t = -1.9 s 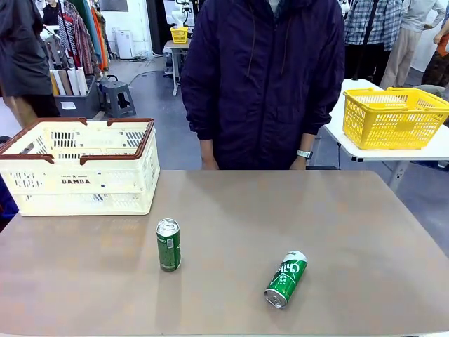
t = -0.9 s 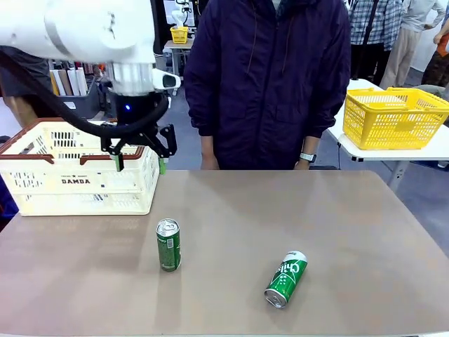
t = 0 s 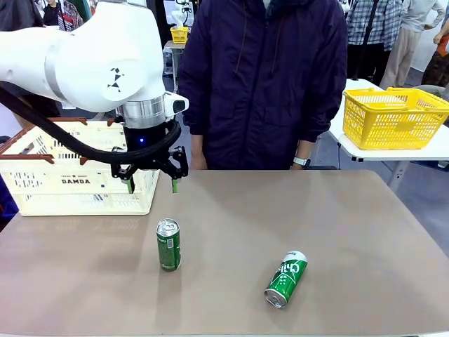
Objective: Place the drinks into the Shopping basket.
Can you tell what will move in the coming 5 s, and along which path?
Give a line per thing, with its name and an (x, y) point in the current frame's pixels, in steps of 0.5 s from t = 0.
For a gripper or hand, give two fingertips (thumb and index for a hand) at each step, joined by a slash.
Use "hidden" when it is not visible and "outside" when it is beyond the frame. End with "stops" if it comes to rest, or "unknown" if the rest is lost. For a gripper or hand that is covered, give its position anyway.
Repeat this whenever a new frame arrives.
green soda can: (168, 245) (168, 245) (168, 245) (168, 245) (168, 245) (167, 244) (166, 241) (163, 223) (159, 198) (147, 169) (104, 132)
human hand on the left: (206, 177)/(201, 188) (195, 177)/(189, 188) outside outside outside outside outside outside outside (192, 178)/(186, 190) (192, 178)/(186, 190)
human hand on the right: (288, 183)/(293, 194) (274, 182)/(278, 193) (272, 179)/(277, 190) (271, 178)/(276, 189) stops
robot's left gripper: (175, 191)/(136, 191) (188, 195)/(149, 197) (187, 233)/(148, 234) (194, 244)/(158, 245) (191, 245)/(154, 246) (181, 245)/(157, 245) (179, 243)/(156, 243) (180, 205)/(155, 205) (167, 170)/(138, 169) (163, 168)/(135, 168) (90, 100)/(64, 104)

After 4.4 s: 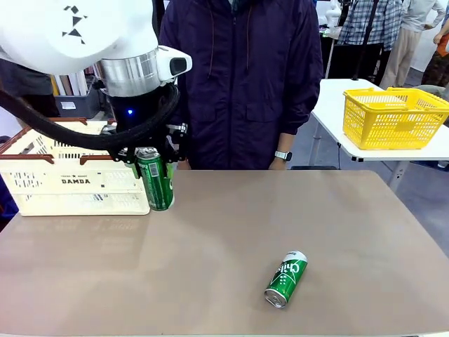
green soda can: (155, 177) (113, 139) (82, 113) (97, 130) (99, 136) (112, 157) (116, 163) (121, 169) stops
robot's left gripper: (170, 174)/(142, 174) (100, 109)/(74, 112) (97, 114)/(77, 118) (107, 126)/(88, 130) (111, 135)/(92, 139) (120, 151)/(103, 155) (126, 155)/(108, 159) (127, 160)/(101, 165) (127, 156)/(99, 162) (112, 104)/(81, 118) (56, 106)/(47, 146)

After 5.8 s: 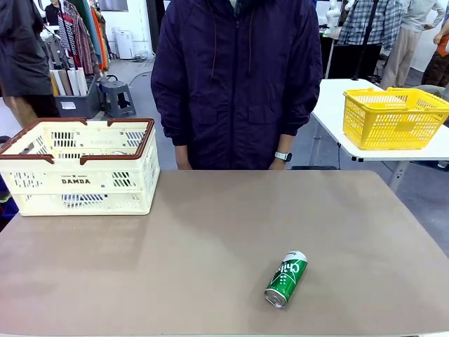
robot's left gripper: outside/(8, 198) outside/(6, 195) outside/(7, 195) (35, 152)/(32, 192) (190, 183)/(150, 202) (225, 219)/(185, 221) (229, 222)/(188, 224) (255, 249)/(213, 255) (302, 254)/(263, 257) (316, 255)/(277, 255) (321, 259)/(282, 257)

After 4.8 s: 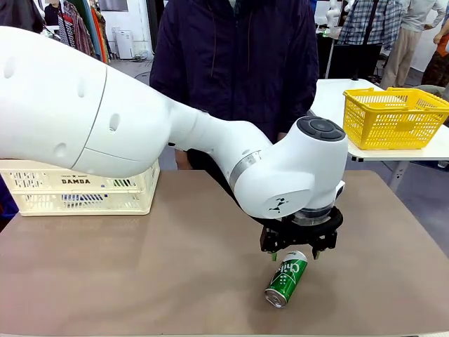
green and white soda can: (286, 279) (286, 279) (286, 279) (286, 279) (286, 279) (286, 279) (285, 277) (284, 275) (270, 242) (245, 225) (218, 217)
robot's left gripper: (315, 255)/(277, 256) (335, 276)/(295, 263) (295, 263)/(264, 241) (295, 265)/(264, 242) (307, 274)/(275, 253) (306, 291)/(275, 269) (299, 287)/(277, 272) (297, 285)/(278, 273) (288, 257)/(268, 247) (252, 231)/(228, 223) (255, 233)/(230, 225)

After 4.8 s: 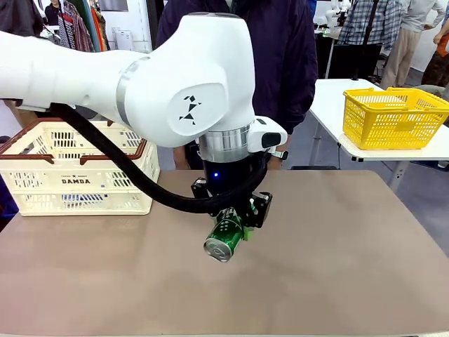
green and white soda can: (229, 229) (202, 200) (111, 154) (46, 123) (43, 118) (43, 119) (48, 134) (56, 155) (62, 168) (74, 174) (98, 178)
human hand on the left: (190, 179)/(184, 190) outside outside (190, 179)/(184, 190) (190, 179)/(184, 190) (190, 179)/(184, 190) (190, 179)/(184, 190) (190, 179)/(185, 190) (191, 179)/(185, 190) (189, 177)/(182, 188) (184, 173)/(177, 185)
robot's left gripper: (249, 236)/(225, 227) (233, 220)/(209, 214) (112, 136)/(87, 137) (66, 134)/(41, 136) (72, 136)/(47, 137) (62, 113)/(41, 113) (63, 147)/(46, 146) (69, 159)/(52, 159) (73, 171)/(56, 171) (77, 163)/(49, 163) (79, 155)/(50, 157)

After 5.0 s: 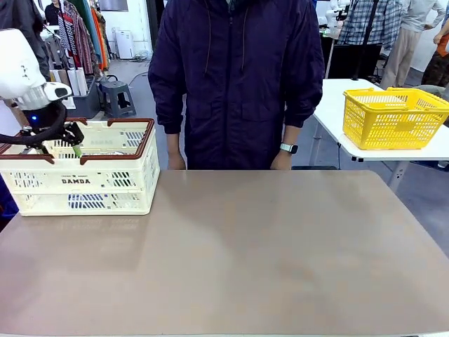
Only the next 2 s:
human hand on the left: (184, 173)/(177, 185) (194, 176)/(188, 187) (189, 178)/(183, 190) stops
human hand on the right: (271, 173)/(276, 185) (263, 175)/(267, 186) (269, 178)/(274, 190) stops
robot's left gripper: (79, 155)/(50, 157) (69, 112)/(40, 125) outside outside outside

